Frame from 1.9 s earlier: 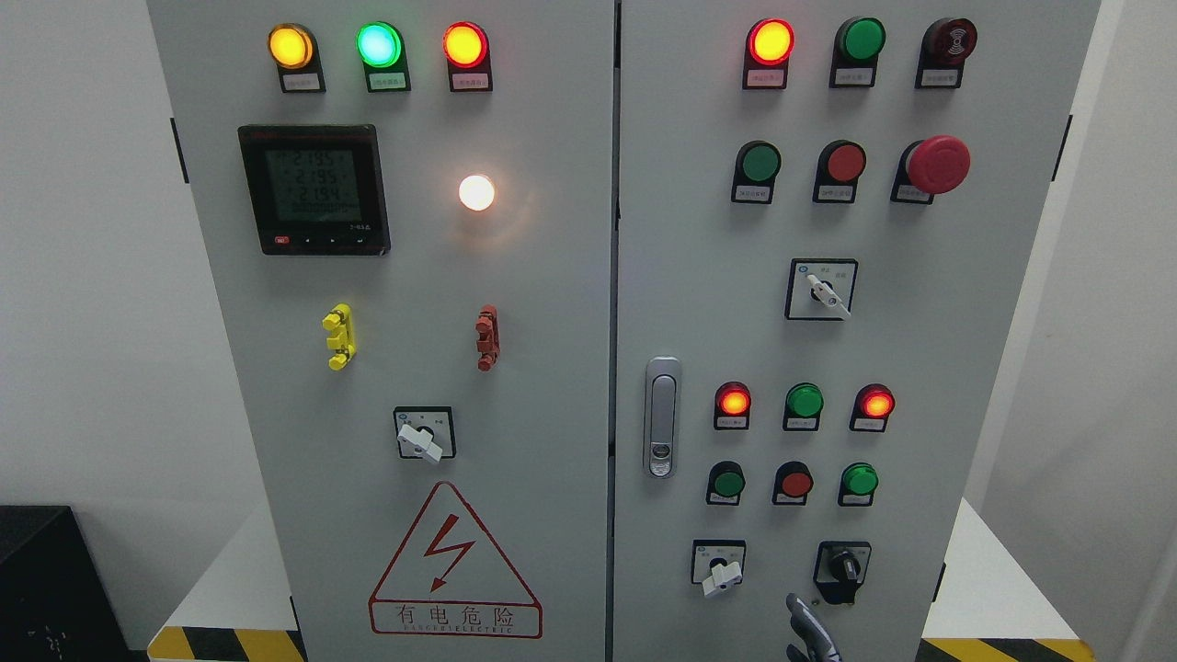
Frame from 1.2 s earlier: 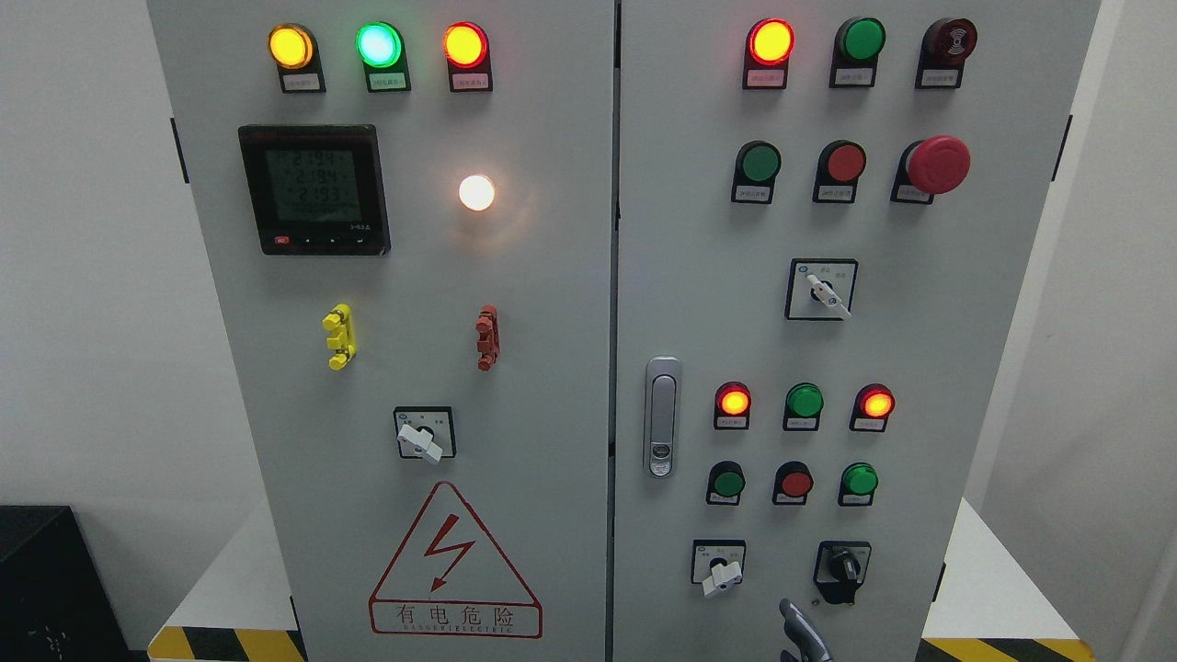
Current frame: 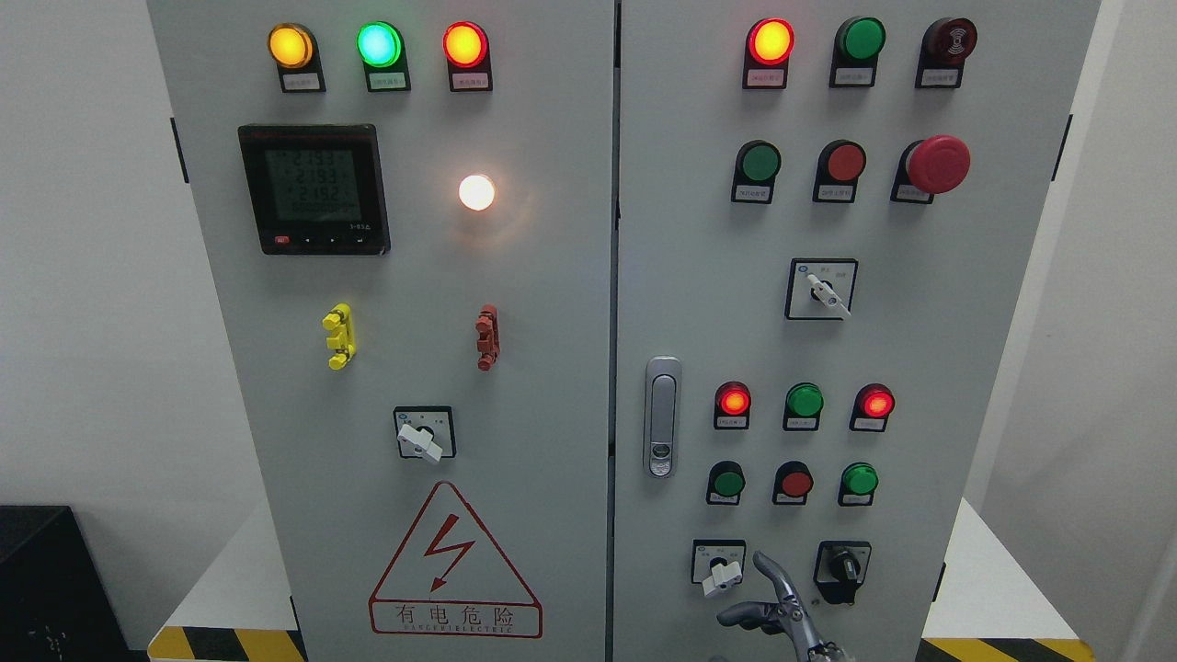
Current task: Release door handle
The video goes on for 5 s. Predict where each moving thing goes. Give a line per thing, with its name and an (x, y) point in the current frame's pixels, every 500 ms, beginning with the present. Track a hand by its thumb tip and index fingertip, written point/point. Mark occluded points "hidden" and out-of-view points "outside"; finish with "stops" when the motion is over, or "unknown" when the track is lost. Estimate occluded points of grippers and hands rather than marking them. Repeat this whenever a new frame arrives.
robot hand: (713, 660)/(758, 557) (684, 633)/(728, 528) (660, 596)/(708, 495) (630, 577)/(672, 474) (625, 564)/(667, 465) (622, 554)/(663, 456) stops

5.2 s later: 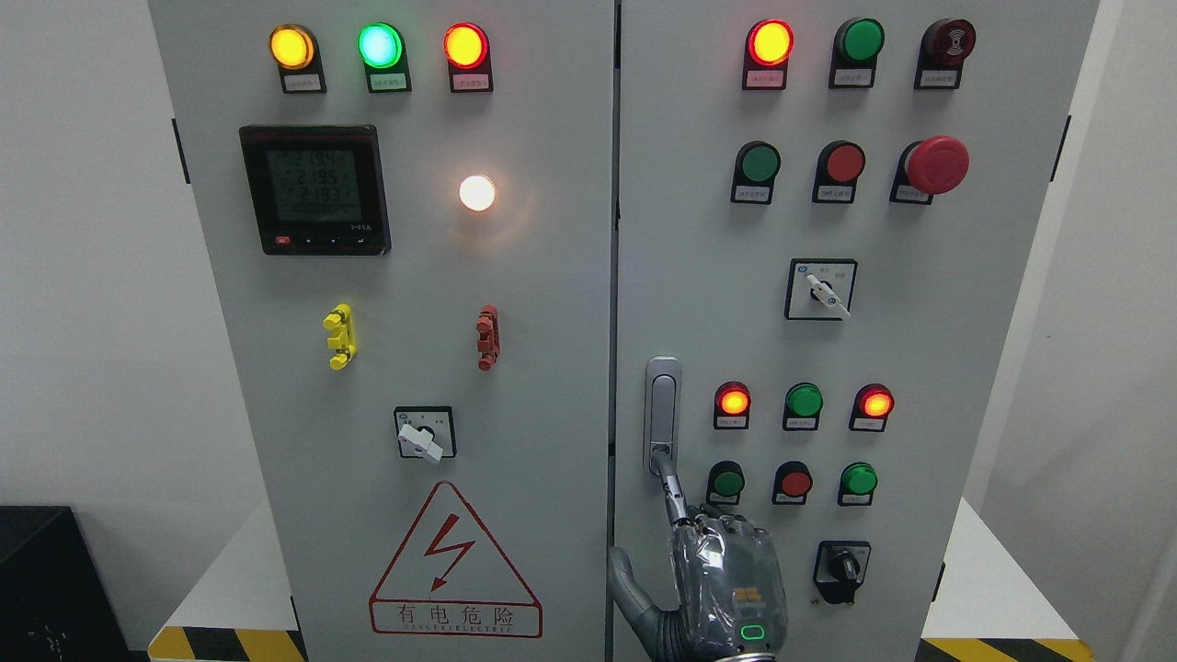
robot hand: (616, 550)/(660, 456) (616, 555)/(662, 462) (620, 560)/(664, 464) (622, 563)/(664, 465) (622, 561)/(664, 465) (624, 554)/(666, 465) (626, 549)/(666, 465) (627, 546)/(667, 465) (625, 544)/(666, 465) (625, 550)/(660, 496) (630, 549)/(667, 515)

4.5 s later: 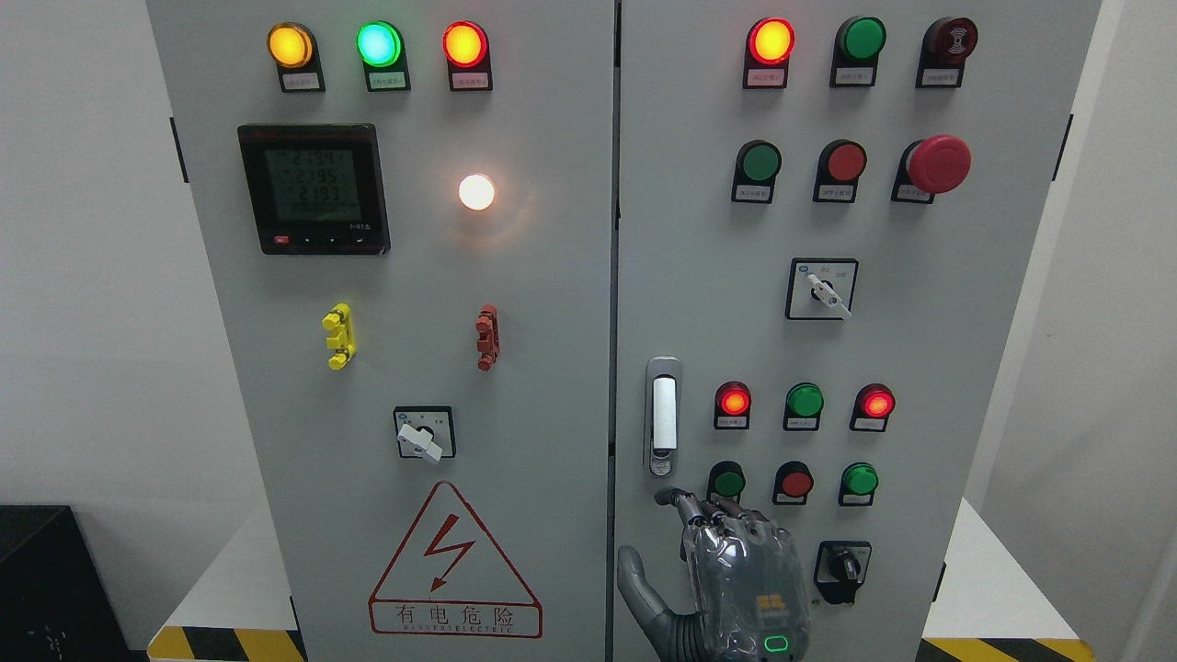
robot hand: (625, 550)/(660, 496) (630, 549)/(668, 515) (635, 548)/(675, 533) (641, 526)/(686, 518) (637, 507)/(691, 505) (633, 499)/(691, 501) (635, 486)/(691, 487) (634, 470)/(690, 474) (639, 458)/(694, 462) (644, 451)/(697, 458) (646, 451)/(698, 458)

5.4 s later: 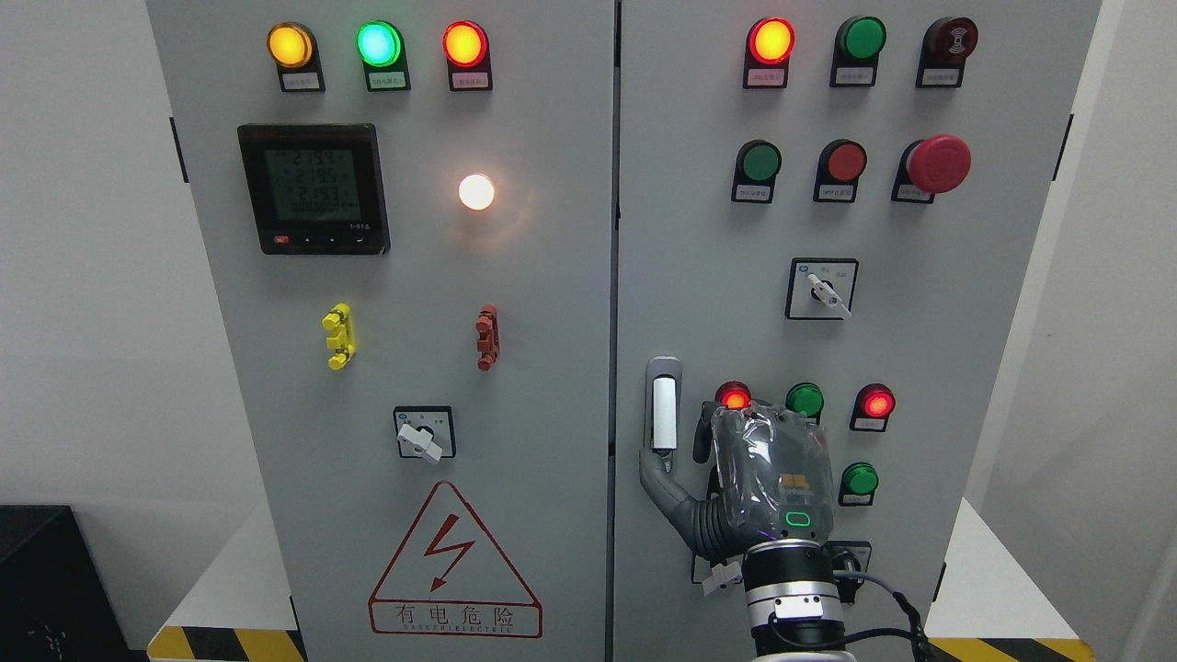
silver door handle: (664, 414) (667, 412) (671, 412) (676, 410) (678, 409) (680, 408) (681, 408) (682, 406) (684, 405) stops
robot hand: (647, 451)/(699, 458) (652, 447)/(703, 458) (656, 444)/(709, 456) (665, 442)/(716, 455) (675, 440)/(723, 453) (683, 440)/(729, 451) (690, 440)/(735, 450) (695, 440)/(739, 449) (699, 437)/(742, 446) (702, 430)/(744, 440) (703, 425)/(745, 434)

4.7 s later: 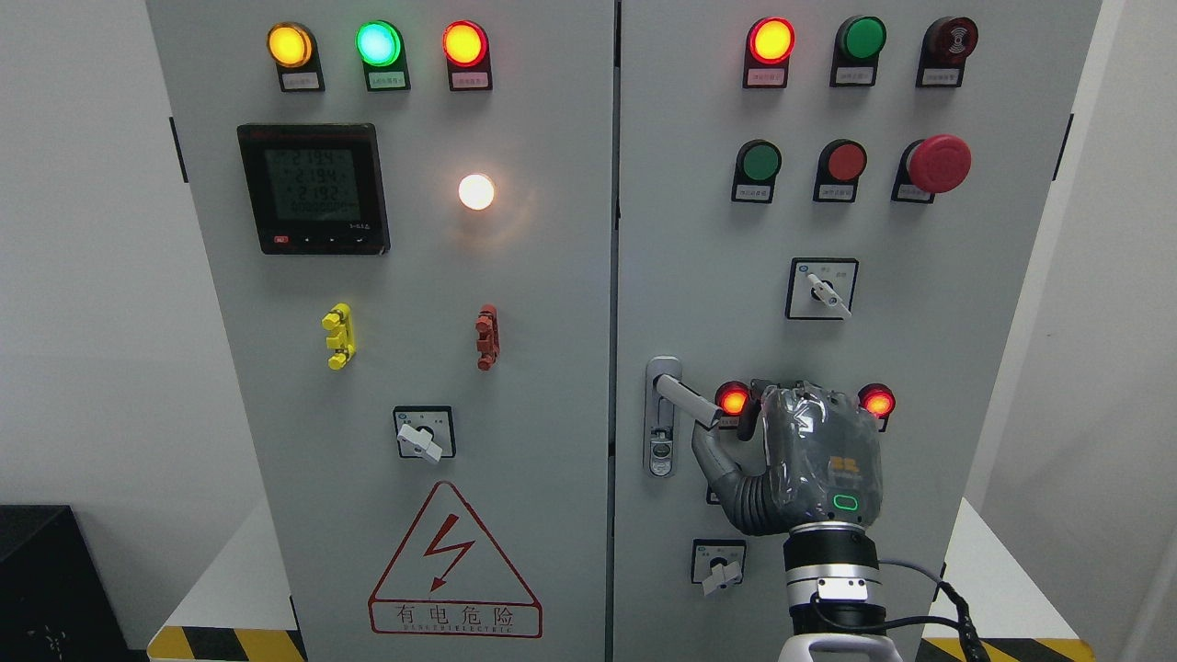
robot hand: (703, 427)/(745, 436) (703, 424)/(745, 433) (703, 421)/(745, 430) (704, 419)/(746, 428) (707, 418)/(748, 427) (710, 416)/(751, 426) (711, 416)/(751, 426) (709, 418)/(749, 428) (706, 421)/(748, 434) (704, 435)/(744, 449) (708, 470)/(745, 472)

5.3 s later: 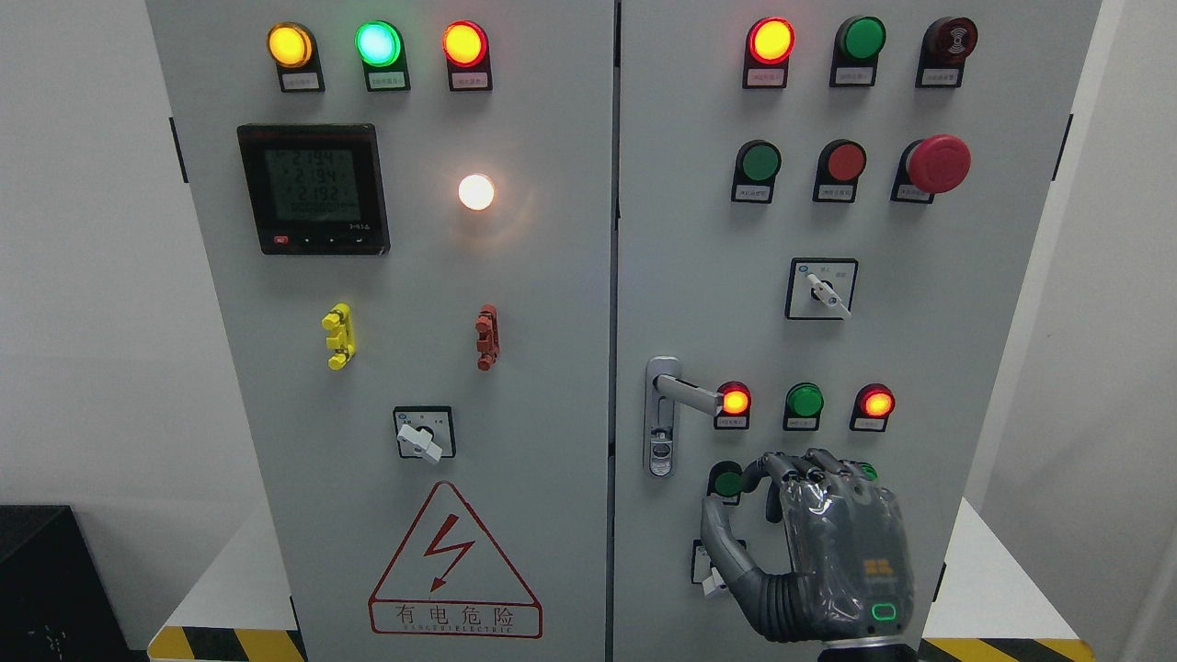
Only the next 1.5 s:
robot hand: (713, 498)/(747, 487) (757, 509)/(798, 464) (800, 521)/(850, 441) (835, 530)/(892, 423)

